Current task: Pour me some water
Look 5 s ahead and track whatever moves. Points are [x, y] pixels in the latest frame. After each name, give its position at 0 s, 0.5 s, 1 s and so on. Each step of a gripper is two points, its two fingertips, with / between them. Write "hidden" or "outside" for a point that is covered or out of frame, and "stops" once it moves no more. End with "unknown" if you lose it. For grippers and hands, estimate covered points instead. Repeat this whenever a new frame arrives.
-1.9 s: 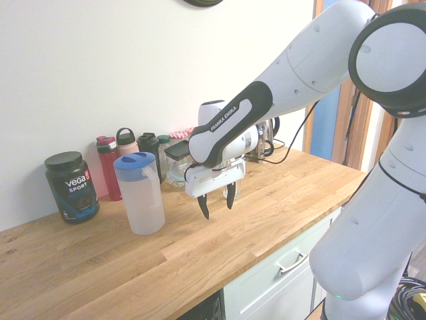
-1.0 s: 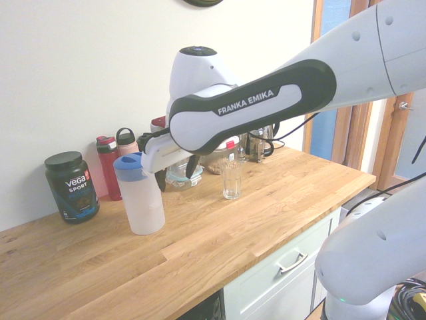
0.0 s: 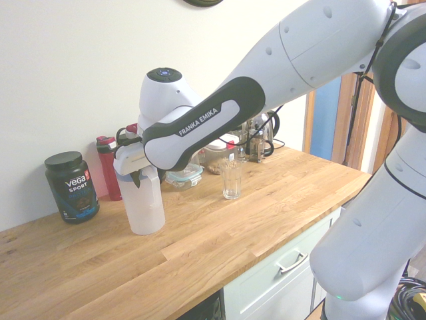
translucent pitcher with blue lid: [141, 193] [141, 193] [141, 192] [154, 179] [214, 178] [240, 179] [252, 179] [260, 177] [262, 162] [267, 147] [264, 148]
robot gripper: [138, 189]/[162, 179] [141, 190]/[163, 181] [146, 186]/[160, 183] [160, 170]/[165, 168] [228, 159]/[232, 157] [258, 158]/[260, 155] [269, 160]/[270, 157] [278, 159]/[278, 156] [279, 144]/[278, 141] [281, 129]/[279, 127] [272, 129]/[272, 126]

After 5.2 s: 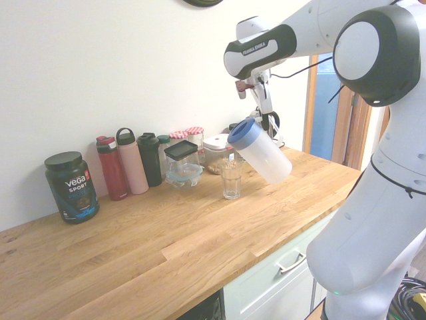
translucent pitcher with blue lid: [260, 151] [268, 147] [275, 149] [277, 148] [277, 147] [273, 149] [266, 149] [261, 142] [269, 139] [273, 154] [257, 160]
robot gripper: [266, 131]/[267, 129] [271, 131]/[271, 128] [277, 133]/[277, 130] [279, 132]/[280, 129] [279, 132]/[280, 129] [276, 134]/[277, 131] [269, 134]/[271, 131] [266, 127]/[268, 125] [280, 122]/[282, 120] [286, 138]/[289, 135] [271, 148]/[274, 145]

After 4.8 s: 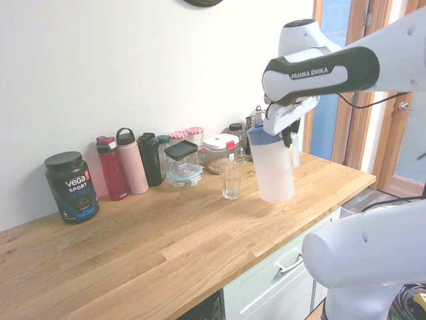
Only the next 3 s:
translucent pitcher with blue lid: [272, 161] [235, 159] [190, 168] [156, 184] [144, 195] [144, 198] [141, 198]
robot gripper: [288, 148]/[291, 145] [245, 149]/[249, 146] [197, 161]/[201, 158] [160, 177]/[164, 174] [146, 188]/[151, 185] [148, 195]/[157, 190] [153, 200]/[171, 190]

